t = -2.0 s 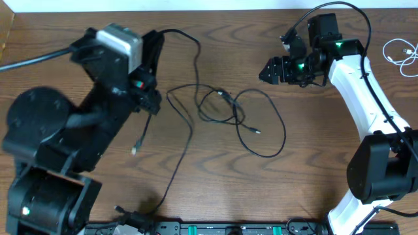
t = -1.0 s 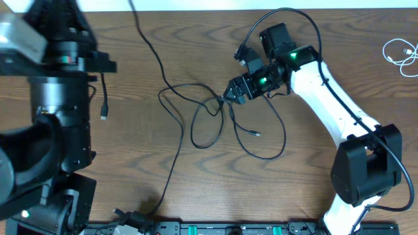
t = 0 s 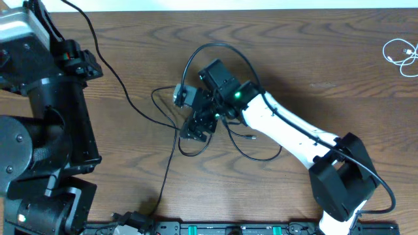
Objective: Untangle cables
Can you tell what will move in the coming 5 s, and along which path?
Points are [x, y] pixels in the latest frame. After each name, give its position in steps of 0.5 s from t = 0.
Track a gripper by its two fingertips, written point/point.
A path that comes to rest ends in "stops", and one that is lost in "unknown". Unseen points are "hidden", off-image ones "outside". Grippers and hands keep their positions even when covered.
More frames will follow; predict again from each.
short black cable: [121, 80] [123, 77] [134, 67] [150, 55] [247, 42] [286, 78] [285, 95] [268, 93] stops
robot's left gripper: [37, 2]/[40, 1] [44, 7]/[46, 6] [48, 10]/[51, 10] [82, 19]/[84, 19] [220, 21]/[221, 21] [280, 76]/[281, 77] [264, 87]/[285, 89] [217, 82]/[238, 77] [207, 82]/[227, 77] stops
robot's right gripper: [181, 135]/[190, 108] [166, 137]/[170, 123] [161, 131]/[161, 131] [177, 98]/[177, 98] [259, 76]/[259, 76] [296, 84]/[296, 84] [291, 88]/[292, 88] [273, 80]/[284, 81] [247, 94]/[261, 93] [239, 97]/[254, 95] [224, 97]/[236, 92]

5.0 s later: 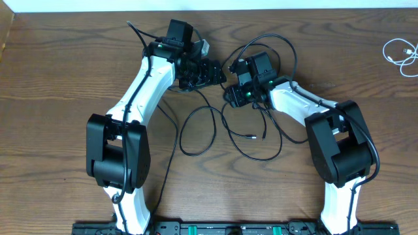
short black cable: [265, 93] [271, 95] [277, 95] [283, 95] [286, 93] [289, 88] [369, 57] [406, 92] [399, 85] [387, 75] [387, 75]
robot's left gripper: [205, 84]/[226, 80] [205, 84]/[225, 80] [205, 85]/[225, 80] [205, 85]/[225, 80] [205, 85]/[225, 80] [205, 84]/[225, 80] [205, 85]/[225, 80] [205, 85]/[225, 80] [200, 86]/[222, 82] [161, 55]/[192, 54] [119, 113]/[149, 103]
robot's right gripper: [224, 97]/[236, 92] [240, 93]/[240, 93] [266, 84]/[266, 84] [270, 102]/[278, 102] [268, 109]/[271, 109] [277, 88]/[277, 88] [387, 42]/[387, 42] outside outside outside [304, 53]/[334, 56]

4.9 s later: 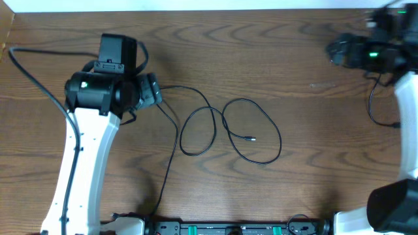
long black cable: [209, 132] [209, 132] [210, 132] [216, 129] [222, 129] [225, 126] [225, 124] [225, 124] [224, 123] stops
robot's left gripper: [120, 104]/[152, 95] [146, 122]/[172, 115] [174, 122]/[201, 122] [210, 93]/[211, 93] [245, 86]/[247, 86] [231, 94]/[252, 94] [163, 98]/[185, 91] [153, 103]/[175, 96] stops
robot's right gripper: [321, 49]/[352, 55] [265, 69]/[292, 67] [264, 70]/[291, 68] [263, 68]/[291, 66] [263, 68]/[291, 66] [274, 65]/[302, 65] [245, 79]/[270, 77] [205, 113]/[230, 111] [211, 115]/[226, 114] [219, 112]/[219, 112] [213, 111]/[213, 111]

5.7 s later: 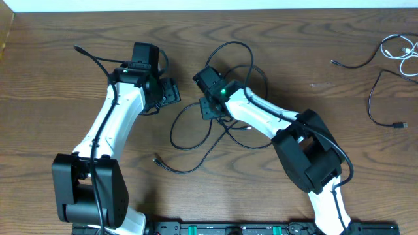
long black cable: [220, 120] [219, 122] [262, 78] [304, 112] [336, 128] [357, 117] [358, 117] stops
robot's left gripper: [154, 103]/[176, 96] [154, 103]/[176, 96] [154, 103]/[176, 96] [154, 102]/[176, 95] [154, 102]/[176, 95] [154, 102]/[176, 95] [151, 100]/[174, 92] [142, 102]/[165, 92] stops
robot's right gripper: [207, 111]/[217, 109] [212, 112]/[212, 112] [276, 27]/[276, 27] outside outside [406, 41]/outside [293, 51]/[317, 53] [225, 91]/[242, 88] [216, 101]/[231, 101] [208, 100]/[218, 99] [224, 99]/[224, 99]

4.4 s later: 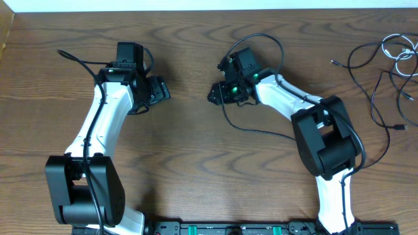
long black cable: [357, 117] [360, 117] [366, 105] [381, 93] [378, 94] stops
robot's right gripper: [209, 99]/[220, 98] [219, 101]/[219, 101] [322, 27]/[322, 27] outside outside outside [385, 7]/[414, 21] [357, 69]/[401, 78] [353, 92]/[396, 102] [341, 114]/[385, 120] [362, 93]/[410, 102]

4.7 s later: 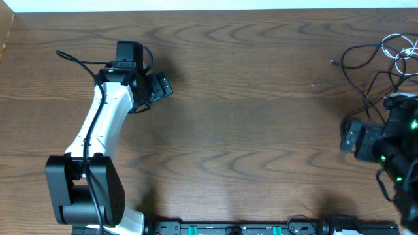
robot's left gripper: [140, 102]/[167, 90] [140, 102]/[167, 90] [140, 102]/[167, 89] [140, 102]/[167, 89] [140, 102]/[167, 89] [140, 106]/[167, 94] [130, 92]/[161, 84] [125, 112]/[159, 113] [123, 130]/[157, 130] [122, 133]/[156, 133] [122, 133]/[156, 133]
robot's right gripper: [344, 120]/[389, 126] [362, 96]/[408, 105] [332, 119]/[371, 122] [319, 129]/[355, 132] stops

